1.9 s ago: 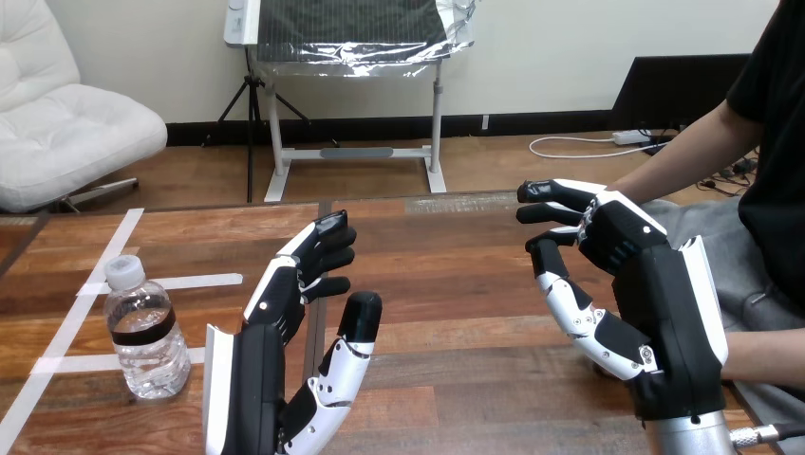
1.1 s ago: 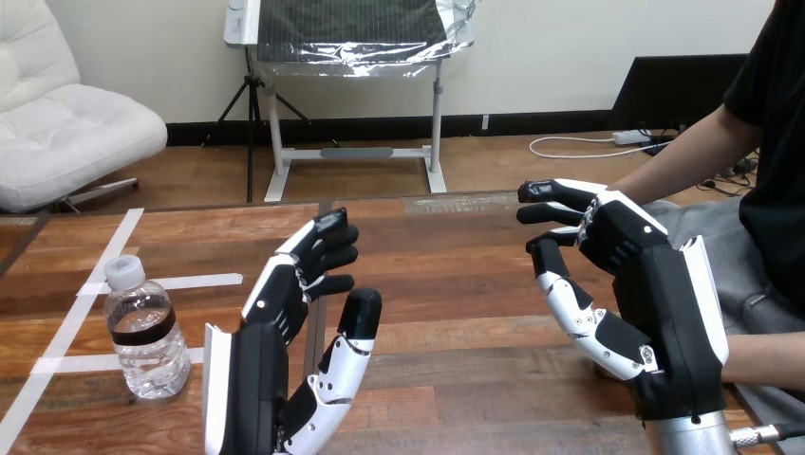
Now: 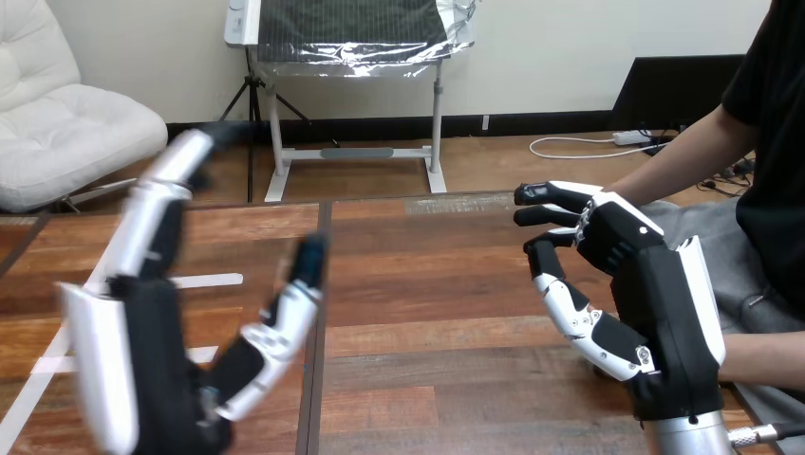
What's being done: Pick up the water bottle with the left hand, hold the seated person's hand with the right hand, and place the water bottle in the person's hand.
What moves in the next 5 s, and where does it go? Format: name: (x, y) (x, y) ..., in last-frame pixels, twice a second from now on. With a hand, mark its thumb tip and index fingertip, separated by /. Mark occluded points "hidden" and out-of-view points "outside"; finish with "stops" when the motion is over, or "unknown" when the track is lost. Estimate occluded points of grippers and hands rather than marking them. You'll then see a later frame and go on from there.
clear plastic water bottle: hidden (153, 327) (153, 327) (153, 327) (153, 327) (153, 327) (153, 327) (159, 323) (165, 319) (169, 315) (170, 314)
left robot hand: (314, 239)/(249, 128) (225, 215)/(115, 98) (180, 210)/(39, 88) (165, 218)/(14, 114) (162, 229)/(8, 149) (196, 240)/(49, 173) (206, 243)/(73, 192) (228, 253)/(108, 215) (231, 254)/(116, 220) (234, 258)/(121, 226) (234, 265)/(123, 234)

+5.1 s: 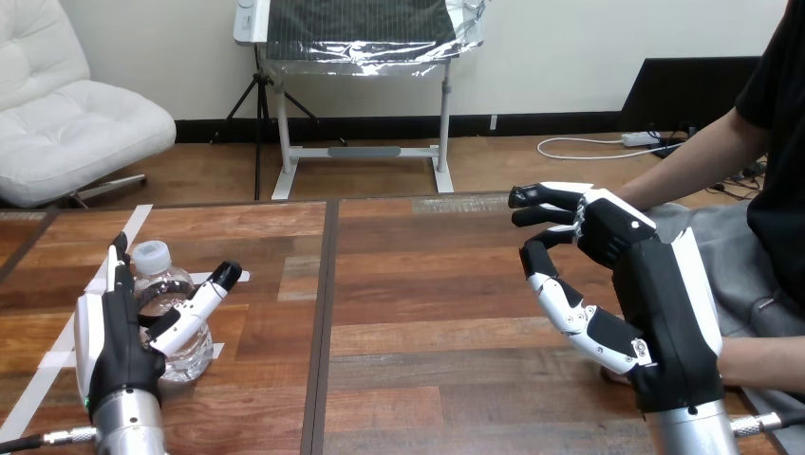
left robot hand: (234, 266)/(123, 235) (234, 274)/(123, 244) (224, 269)/(111, 238) (211, 248)/(63, 202) (216, 246)/(64, 201) (223, 261)/(87, 216) (225, 269)/(100, 226) (223, 272)/(107, 231) (221, 276)/(114, 236) (218, 276)/(118, 238) (215, 275)/(118, 244)

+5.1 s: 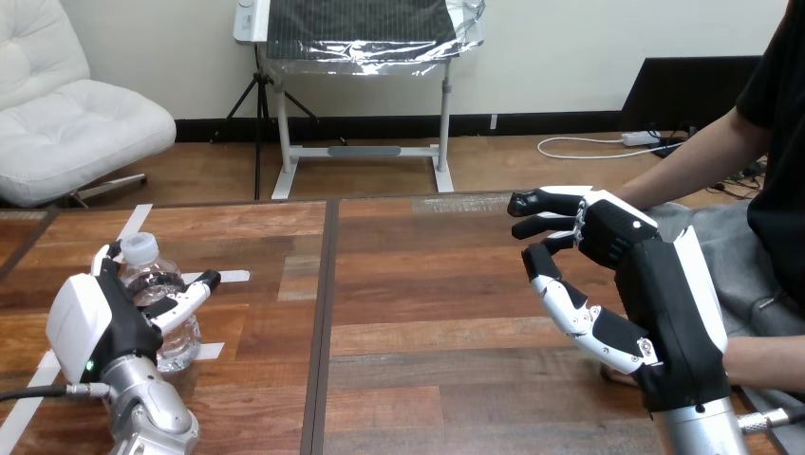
clear plastic water bottle: (159, 305) (159, 304) (161, 304) (164, 303) (165, 303) (170, 304) (185, 301) (209, 295) (228, 289) (248, 283) (267, 274)
left robot hand: (214, 275)/(118, 245) (216, 280)/(126, 255) (218, 283)/(137, 258) (219, 286)/(149, 260) (221, 287)/(157, 262) (224, 285)/(166, 263) (239, 280)/(188, 261) (262, 274)/(215, 254) (282, 268)/(236, 246) (302, 261)/(257, 238) (324, 253)/(280, 227)
right robot hand: (532, 248)/(511, 205) (532, 248)/(511, 206) (534, 247)/(512, 208) (536, 247)/(514, 209) (539, 244)/(517, 210) (542, 242)/(519, 212) (544, 241)/(520, 212) (544, 244)/(524, 210) (542, 254)/(531, 208) (540, 263)/(537, 205) (553, 296)/(554, 214)

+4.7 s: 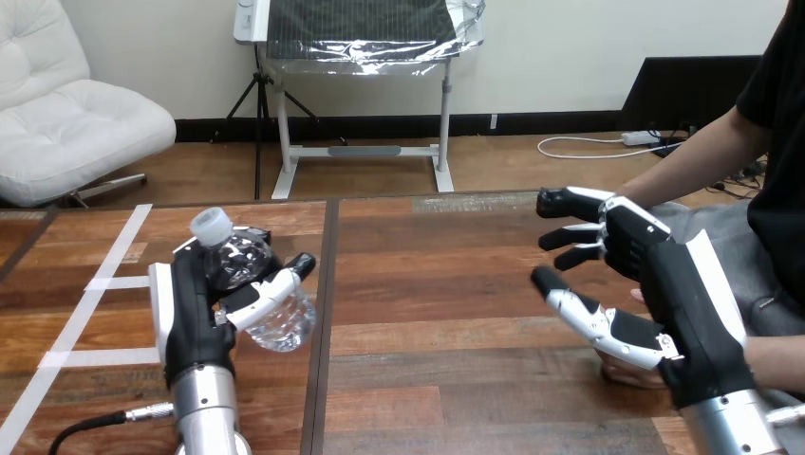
clear plastic water bottle: (254, 280) (276, 269) (295, 256) (306, 238) (310, 237) (305, 243) stops
left robot hand: (309, 259)/(265, 235) (333, 249)/(290, 222) (355, 237)/(312, 206) (371, 221)/(325, 185) (378, 220)/(332, 184) (374, 226)/(328, 193) stops
right robot hand: (538, 273)/(541, 206) (563, 312)/(563, 219) (594, 346)/(588, 233) (643, 360)/(632, 244) (683, 362)/(673, 248) (701, 366)/(685, 253) (721, 390)/(693, 278) (712, 420)/(691, 310) (706, 428)/(691, 320) (712, 435)/(692, 325) (722, 426)/(697, 325)
person's hand: (633, 293)/(597, 309) (632, 293)/(596, 309) (631, 293)/(594, 308) (627, 294)/(592, 310) (624, 300)/(591, 317) (622, 304)/(593, 319) (622, 304)/(594, 319) (618, 304)/(591, 318) (612, 302)/(588, 314) (602, 301)/(581, 310) (593, 299)/(574, 308)

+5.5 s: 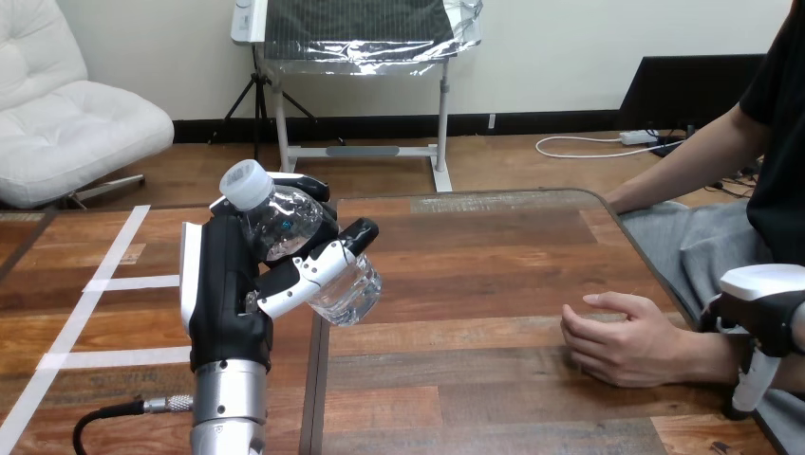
right robot hand: (732, 412)/(704, 324) (743, 407)/(716, 320) (744, 405)/(715, 321) (725, 399)/(704, 325) (704, 388)/(693, 324) (696, 384)/(688, 321) (694, 382)/(685, 319) stops

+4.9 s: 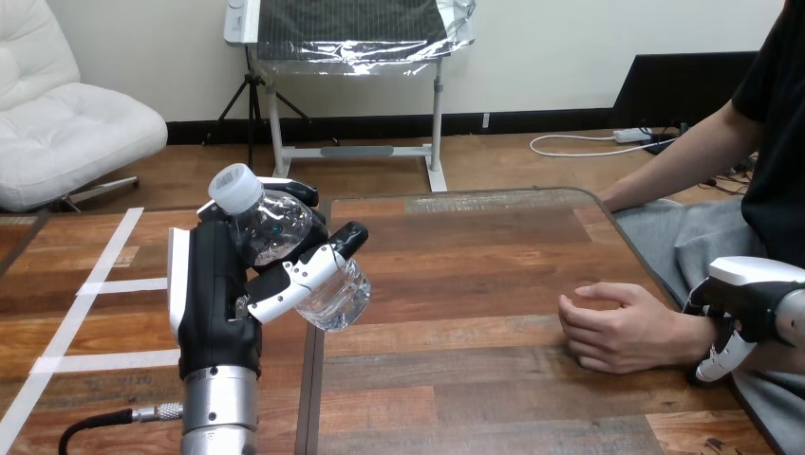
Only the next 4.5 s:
right robot hand: (694, 378)/(684, 315) (692, 374)/(687, 310) (689, 369)/(689, 304) (680, 365)/(683, 300) (662, 363)/(665, 299) (653, 360)/(660, 294) (647, 357)/(659, 288) (646, 352)/(659, 281) (644, 344)/(659, 270) (644, 341)/(660, 265)
person's hand: (577, 290)/(562, 298) (578, 286)/(563, 293) (579, 281)/(563, 288) (577, 278)/(561, 286) (570, 280)/(556, 287) (568, 275)/(553, 282) (569, 267)/(555, 273) (572, 255)/(557, 261) (573, 239)/(558, 243) (573, 230)/(557, 235)

